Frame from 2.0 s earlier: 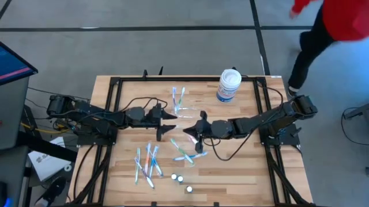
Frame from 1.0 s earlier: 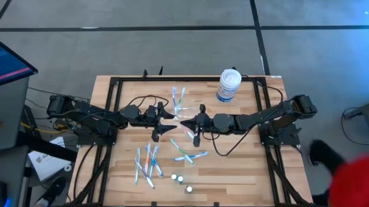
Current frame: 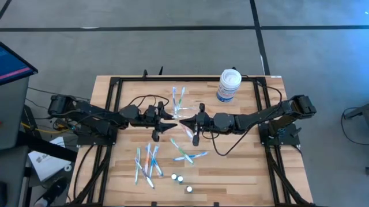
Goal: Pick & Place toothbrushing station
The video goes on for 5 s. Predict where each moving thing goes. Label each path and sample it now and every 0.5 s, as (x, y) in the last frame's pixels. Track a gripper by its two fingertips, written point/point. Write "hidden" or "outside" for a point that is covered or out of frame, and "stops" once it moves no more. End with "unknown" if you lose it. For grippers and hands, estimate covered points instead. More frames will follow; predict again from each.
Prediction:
pink toothbrush: (184, 128) (184, 127) (184, 126) (183, 124) (182, 116) (177, 105) (175, 100) stops
robot's left gripper: (178, 119)/(178, 125) (179, 119)/(179, 124) (179, 121)/(179, 121) (179, 119)/(179, 119) (179, 113)/(179, 113) (175, 100)/(175, 100) (172, 95)/(172, 95) (173, 96)/(173, 96) (175, 99)/(175, 99) stops
robot's right gripper: (180, 121)/(180, 121) (180, 120)/(180, 120) (180, 120)/(180, 120) (180, 122)/(180, 120) (185, 125)/(186, 120) (186, 134)/(187, 129) stops

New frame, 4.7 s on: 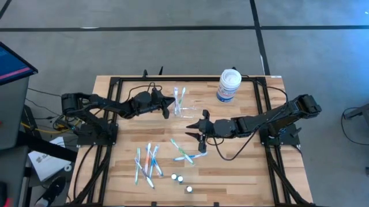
small blue toothpaste tube: (189, 189) (189, 189) (189, 189) (189, 189) (189, 189) (189, 189) (189, 189) (189, 189) (190, 189) (191, 184) (190, 171)
robot's left gripper: (175, 99)/(175, 100) (173, 95)/(175, 99) (172, 102)/(174, 107) (175, 115)/(176, 121) stops
robot's right gripper: (186, 133)/(187, 128) (187, 134)/(187, 129) (188, 152)/(187, 147) (189, 169)/(187, 164) (193, 181)/(191, 176) (191, 187)/(189, 182) (192, 191)/(189, 184) (187, 193)/(184, 187) (188, 194)/(186, 190) (188, 188)/(187, 185) (186, 174)/(185, 170)

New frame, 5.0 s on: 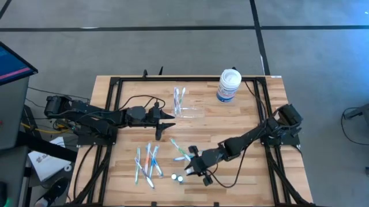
small blue toothpaste tube: (190, 171) (187, 149) (193, 129) (192, 111) (191, 108) (191, 106) (190, 106) (191, 106) (189, 108) stops
robot's right gripper: (186, 174)/(185, 170) (183, 153)/(182, 149) (188, 130)/(188, 126) (190, 109)/(190, 106) (188, 106)/(188, 103) (189, 103)/(190, 100) (188, 103)/(189, 101) stops

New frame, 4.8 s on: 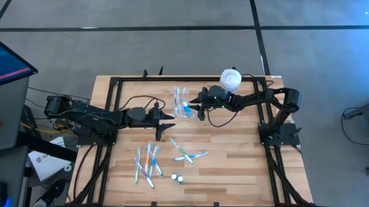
robot's left gripper: (175, 119)/(176, 124) (175, 119)/(176, 124) (175, 119)/(176, 124) (175, 119)/(176, 124) (175, 119)/(176, 124) (174, 137)/(173, 143) (171, 156)/(168, 162) (172, 167)/(170, 173) (175, 172)/(172, 178) stops
robot's right gripper: (189, 106)/(189, 102) (188, 109)/(188, 105) (185, 121)/(186, 117) (185, 140)/(184, 135) (188, 158)/(186, 154) (189, 163)/(187, 158) stops

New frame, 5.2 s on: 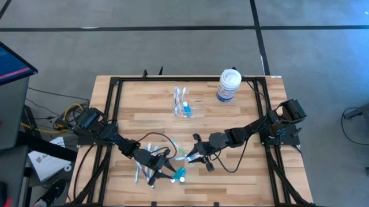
small blue toothpaste tube: (182, 179) (182, 179) (182, 179) (182, 179) (182, 179) (182, 179) (182, 178) (183, 170) (184, 163) (184, 150) (184, 134)
robot's right gripper: (188, 162)/(187, 158) (191, 169)/(189, 164) (187, 176)/(184, 171) (187, 181)/(184, 176) (187, 182)/(183, 175) (182, 185)/(179, 178) (182, 183)/(180, 180) (183, 181)/(181, 178) (182, 169)/(181, 165) (182, 150)/(181, 146) (181, 135)/(180, 131)

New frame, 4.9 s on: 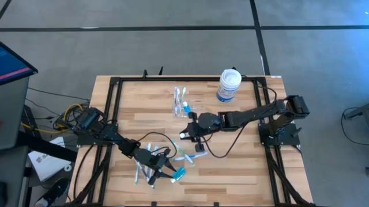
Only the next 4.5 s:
small blue toothpaste tube: (183, 136) (185, 126) (188, 115) (189, 107) (190, 106) (191, 105) (190, 106) (189, 108) (188, 111) (188, 111)
robot's right gripper: (181, 137)/(180, 134) (182, 128)/(182, 125) (185, 116)/(185, 113) (187, 107)/(187, 104) (188, 104)/(189, 101) (189, 104)/(190, 101) (187, 105)/(188, 102) (187, 105)/(188, 101) stops

